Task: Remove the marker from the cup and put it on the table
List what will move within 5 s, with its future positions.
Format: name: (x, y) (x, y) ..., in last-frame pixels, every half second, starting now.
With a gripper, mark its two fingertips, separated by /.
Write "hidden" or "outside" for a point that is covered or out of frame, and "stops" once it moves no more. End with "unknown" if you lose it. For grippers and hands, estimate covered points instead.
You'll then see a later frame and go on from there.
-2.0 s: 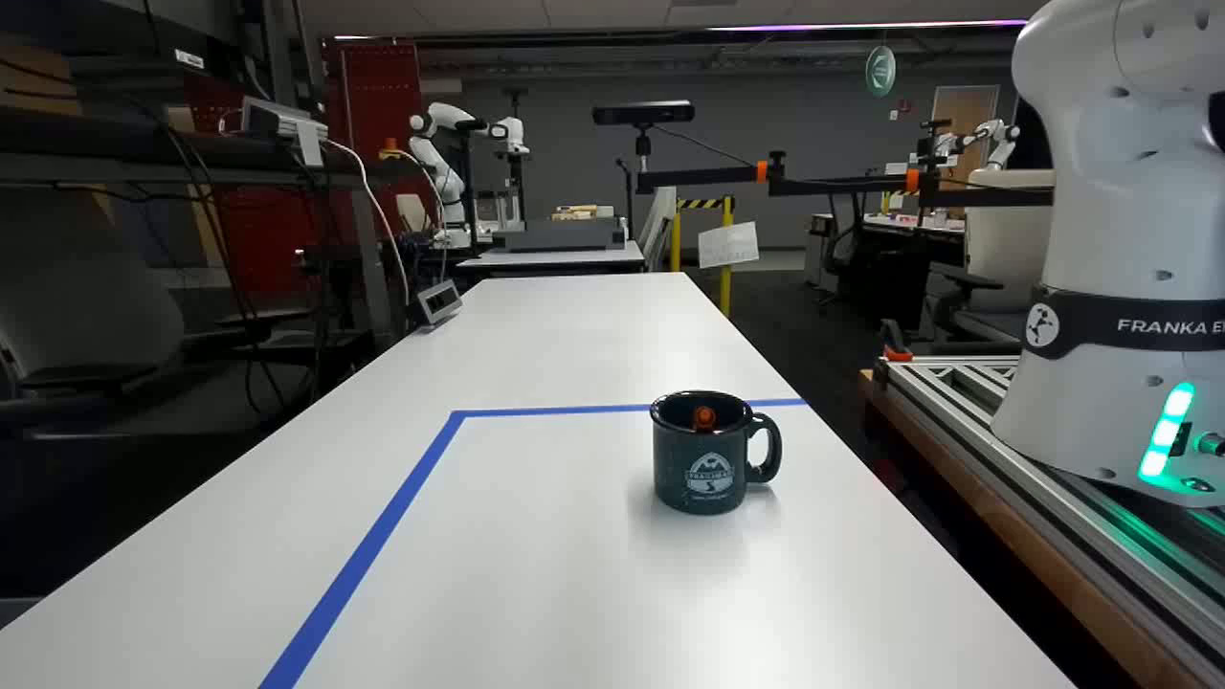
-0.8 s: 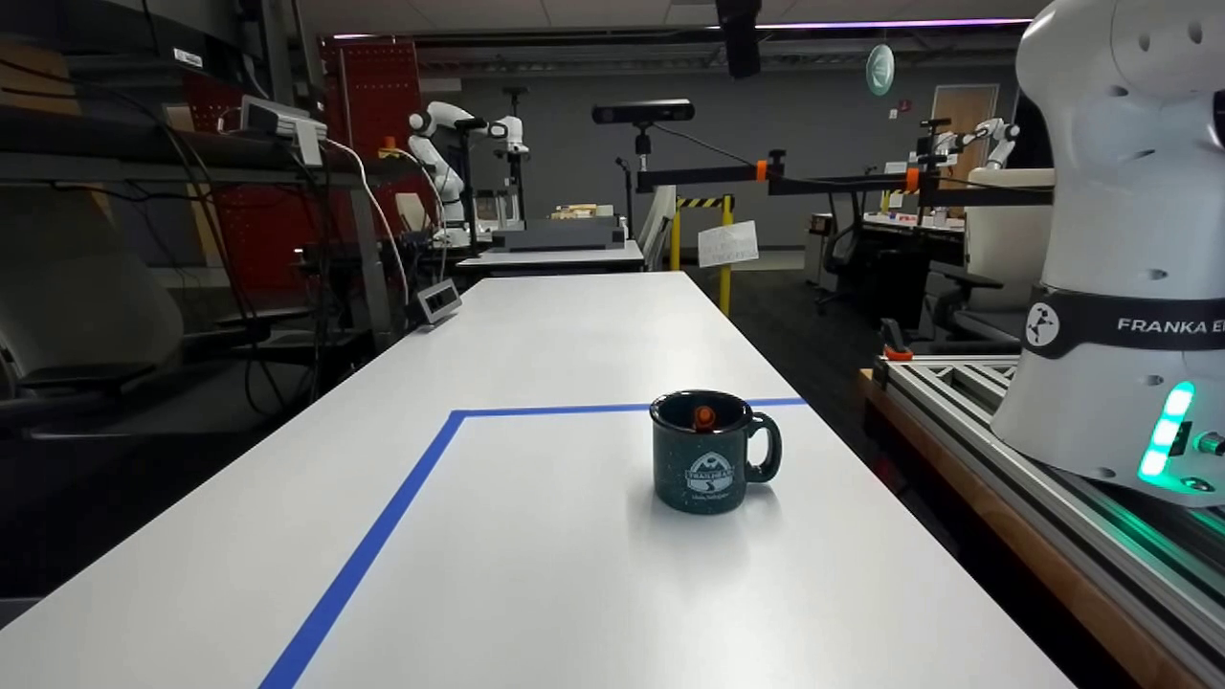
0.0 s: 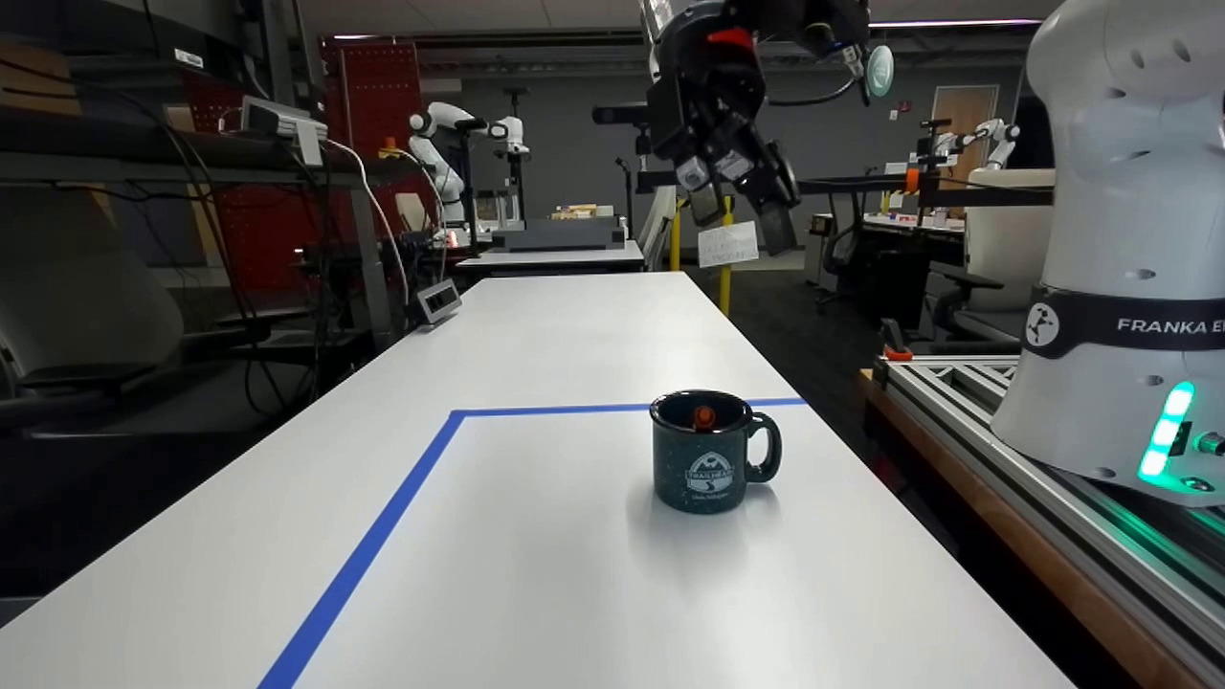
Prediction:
gripper: (781, 255)/(716, 227) (730, 306)/(635, 280) (729, 338)/(630, 325) (747, 359)/(649, 355) (745, 378)/(679, 378) (742, 388)/(685, 390) (734, 394)/(679, 398) (741, 407)/(685, 413) (739, 418)/(686, 424) (733, 428)/(684, 433) (715, 440)/(690, 442)

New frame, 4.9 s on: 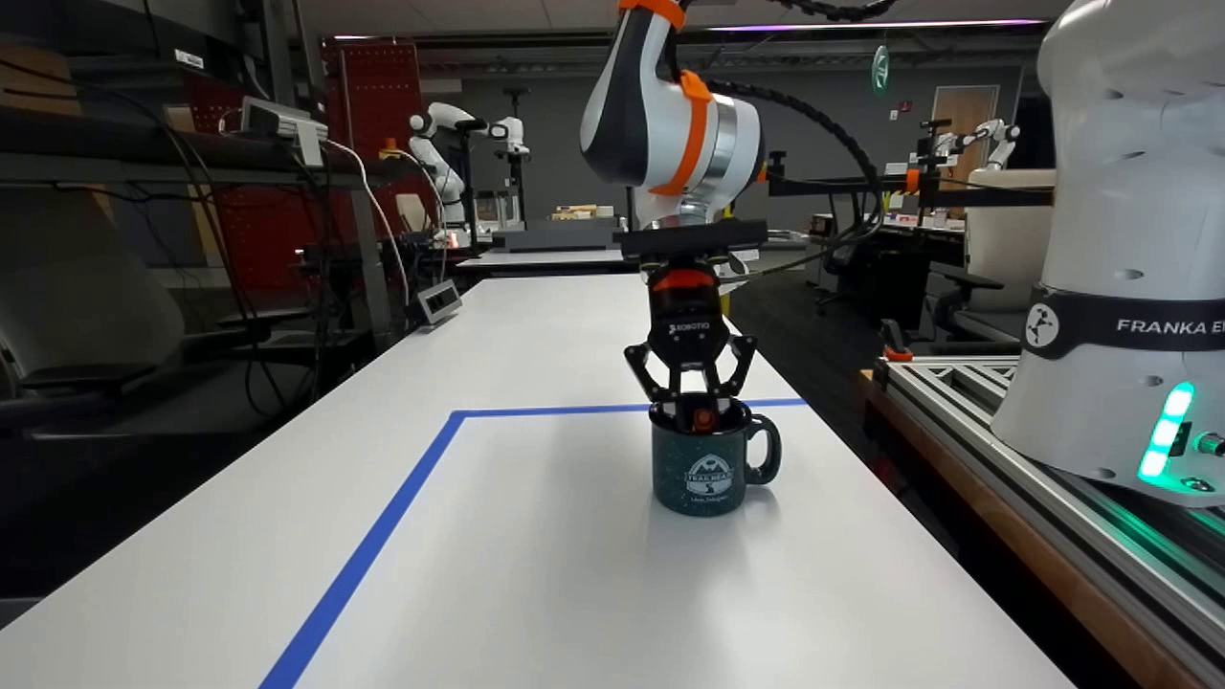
red-capped marker: (699, 442) (690, 435) (655, 404) (619, 371) (588, 347) (587, 383) (586, 419) (578, 432) (568, 436) (572, 458) (576, 478)
gripper: (719, 438)/(687, 441) (706, 431)/(686, 432) (686, 366)/(665, 365) (620, 312)/(599, 308) (600, 357)/(581, 355) (596, 406)/(579, 405) (601, 436)/(585, 436) (589, 444)/(572, 444) (576, 456)/(559, 455) (584, 464)/(567, 464) (608, 472)/(567, 474)

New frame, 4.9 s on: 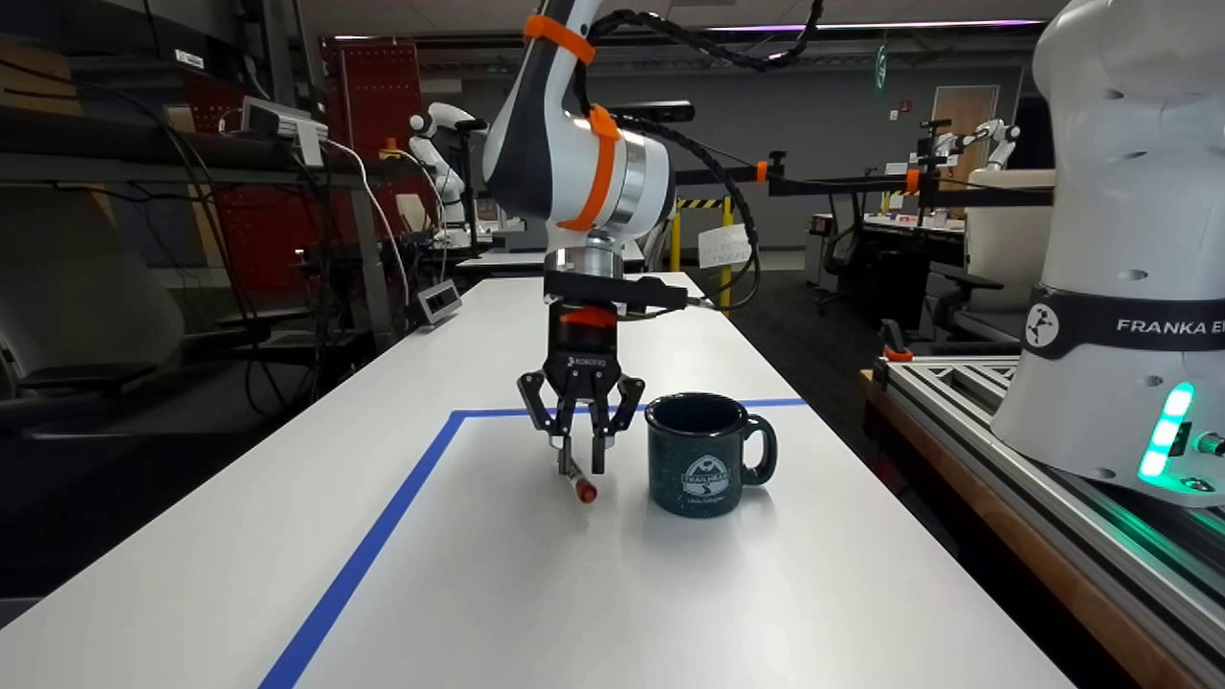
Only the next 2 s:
gripper: (598, 472)/(570, 473) (625, 426)/(558, 432) (630, 344)/(569, 348) (644, 321)/(612, 336) (643, 319)/(619, 337)

